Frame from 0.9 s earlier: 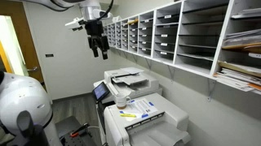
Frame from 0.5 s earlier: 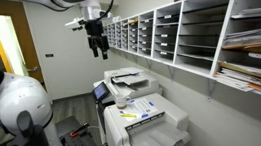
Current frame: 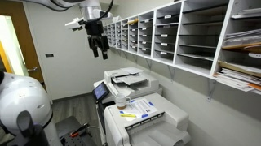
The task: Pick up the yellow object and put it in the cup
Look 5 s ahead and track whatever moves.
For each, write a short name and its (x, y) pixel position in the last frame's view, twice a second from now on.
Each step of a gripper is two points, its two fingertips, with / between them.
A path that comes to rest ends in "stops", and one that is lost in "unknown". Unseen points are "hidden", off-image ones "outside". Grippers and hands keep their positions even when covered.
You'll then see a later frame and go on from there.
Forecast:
yellow highlighter: (128, 116) (128, 116) (128, 116) (128, 116) (128, 116) (128, 116) (128, 116) (128, 116) (128, 115) (128, 113) (131, 107)
gripper: (106, 59)/(97, 57) (108, 61)/(100, 58) (123, 81)/(119, 75) (127, 91)/(125, 84) (126, 93)/(125, 85) (127, 106)/(129, 99) (129, 115)/(131, 108) (132, 119)/(133, 112) (133, 118)/(135, 113) (135, 115)/(135, 114) (138, 108)/(138, 107)

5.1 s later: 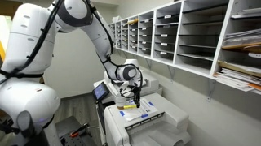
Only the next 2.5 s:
yellow highlighter: (131, 107) (127, 101) (124, 95) (125, 93) (124, 95) (122, 100)
gripper: (139, 107)/(139, 106) (135, 100)/(136, 99) (129, 92)/(131, 92) (130, 90)/(131, 89) (128, 93)/(129, 92) (123, 92)/(126, 89)

